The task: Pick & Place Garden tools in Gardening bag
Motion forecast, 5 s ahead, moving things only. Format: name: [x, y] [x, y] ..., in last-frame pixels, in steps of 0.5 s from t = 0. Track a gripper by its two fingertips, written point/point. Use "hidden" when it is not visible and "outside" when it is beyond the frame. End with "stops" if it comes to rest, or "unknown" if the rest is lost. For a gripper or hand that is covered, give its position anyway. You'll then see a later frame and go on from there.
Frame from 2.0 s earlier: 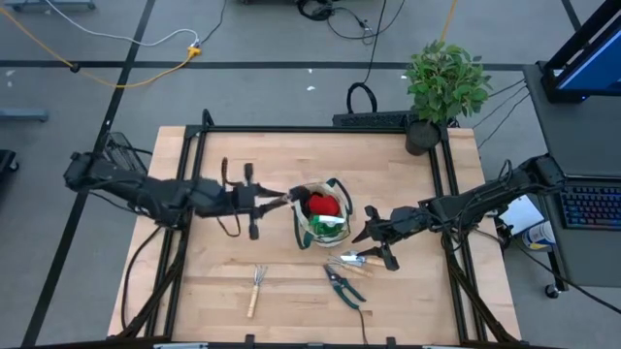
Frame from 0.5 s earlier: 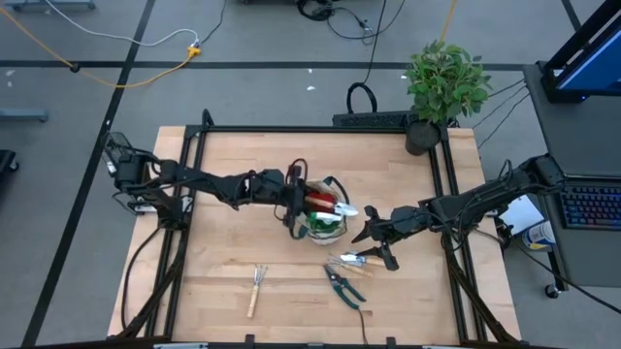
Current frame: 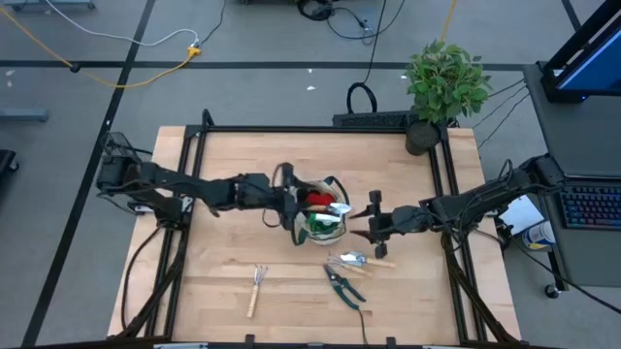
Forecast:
robot's left gripper: [317, 187]/[316, 202] [297, 171]/[300, 189] [296, 173]/[298, 190] [296, 173]/[298, 191] [296, 173]/[298, 191] [296, 173]/[298, 191] [296, 174]/[298, 191] [282, 208]/[283, 224] [260, 258]/[260, 274] stops
robot's right gripper: [349, 230]/[348, 218] [349, 207]/[348, 197] [347, 203]/[347, 201] [342, 206]/[342, 206] [342, 201]/[342, 201] [338, 209]/[338, 209] [328, 207]/[328, 205] [330, 213]/[328, 206] stops

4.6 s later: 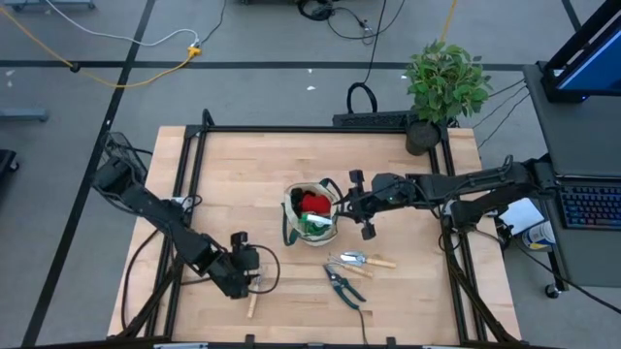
wooden-handled hand rake: [256, 291] [256, 291] [256, 291] [258, 290] [264, 280] [272, 246] [285, 214] [301, 204] [307, 207] stops
robot's left gripper: [259, 260]/[260, 275] [260, 257]/[260, 272] [260, 256]/[260, 271] [262, 261]/[262, 265] [270, 258]/[270, 258] [278, 226]/[278, 226] [290, 180]/[290, 180] [311, 183]/[311, 183] [318, 202]/[316, 204] [320, 196]/[315, 202] [311, 176]/[308, 185]
robot's right gripper: [334, 213]/[332, 206] [334, 213]/[332, 206] [334, 213]/[332, 206] [334, 213]/[332, 206] [334, 213]/[332, 206] [341, 221]/[340, 214] [345, 231]/[344, 224] [340, 230]/[339, 223] [340, 230]/[339, 223] [340, 230]/[339, 222] [341, 234]/[340, 228]

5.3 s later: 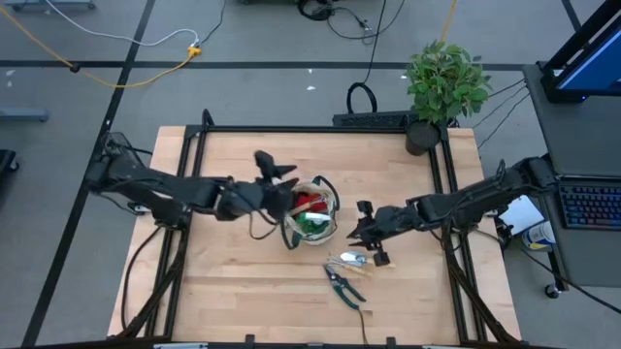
wide wooden-handled trowel: [368, 260] [368, 260] [368, 260] [368, 260] [366, 259] [363, 257] [358, 252] [342, 232] [326, 212] [319, 210] [314, 211]
robot's left gripper: [296, 166]/[298, 177] [288, 164]/[290, 177] [284, 178]/[285, 191] [259, 175]/[260, 190] [267, 192]/[267, 205] [268, 191]/[267, 204] [268, 191]/[267, 204] [268, 191]/[267, 204] [268, 191]/[267, 204] [281, 195]/[279, 209] [309, 207]/[306, 220]
robot's right gripper: [348, 245]/[347, 239] [359, 257]/[358, 247] [366, 267]/[364, 256] [369, 266]/[368, 256] [369, 266]/[369, 256] [369, 263]/[369, 259] [360, 256]/[359, 252] [339, 221]/[339, 217] [319, 211]/[318, 206] [312, 211]/[311, 206] [313, 215]/[312, 210]

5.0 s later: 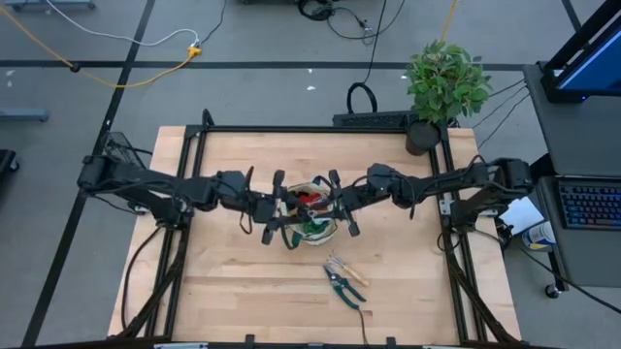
robot's left gripper: [309, 207]/[306, 220] [308, 213]/[307, 219] [307, 215]/[307, 216] [307, 208]/[307, 208] [286, 198]/[286, 198] [297, 205]/[297, 206] [306, 210]/[306, 211] [305, 205]/[305, 207] [308, 200]/[306, 213] [298, 186]/[298, 203] [297, 187]/[296, 204]
robot's right gripper: [313, 215]/[312, 210] [314, 216]/[312, 211] [314, 218]/[312, 211] [315, 213]/[311, 198] [320, 213]/[316, 199] [320, 214]/[316, 200] [320, 215]/[316, 201] [321, 219]/[316, 204] [322, 226]/[317, 212] [324, 229]/[319, 215] [337, 256]/[333, 243]

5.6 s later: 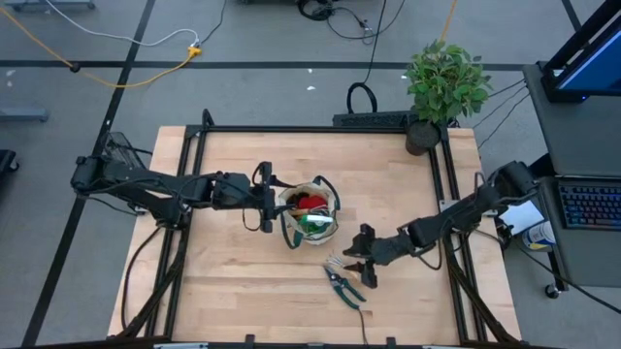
wooden-handled hand fork: [348, 269] [349, 269] [349, 267] [346, 252] [339, 230] [331, 212] [323, 209] [315, 205] [310, 205] stops
robot's left gripper: [296, 187]/[297, 204] [296, 187]/[297, 204] [296, 187]/[297, 204] [296, 187]/[297, 204] [296, 188]/[296, 204] [297, 191]/[297, 208] [297, 191]/[297, 208] [309, 188]/[309, 206] [313, 200]/[310, 218] [311, 210]/[310, 216] [310, 213]/[310, 214]
robot's right gripper: [343, 268]/[343, 256] [344, 271]/[344, 259] [348, 268]/[347, 257] [346, 262]/[346, 259] [341, 244]/[341, 240] [335, 210]/[335, 206] [318, 202]/[318, 197] [312, 198]/[312, 194] [313, 205]/[312, 200] [316, 212]/[314, 207] [315, 212]/[313, 206]

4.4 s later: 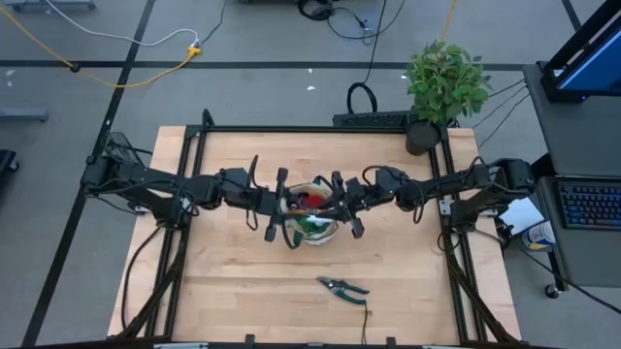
wooden-handled hand fork: [310, 208] [310, 208] [307, 204] [304, 200] [286, 194] [285, 195] [297, 196] [309, 198] [320, 201] stops
robot's left gripper: [311, 208]/[309, 218] [310, 212]/[310, 214] [310, 211]/[309, 212] [306, 201]/[306, 202] [294, 191]/[294, 191] [292, 195]/[292, 195] [299, 199]/[299, 199] [301, 205]/[301, 207] [302, 207]/[301, 211] [302, 204]/[301, 212] [296, 194]/[296, 202]
robot's right gripper: [315, 211]/[314, 207] [315, 211]/[313, 205] [314, 212]/[312, 199] [316, 205]/[316, 191] [317, 207]/[317, 192] [317, 208]/[318, 193] [317, 208]/[318, 194] [317, 212]/[317, 198] [317, 213]/[318, 199] [319, 212]/[319, 198] [342, 212]/[343, 198]

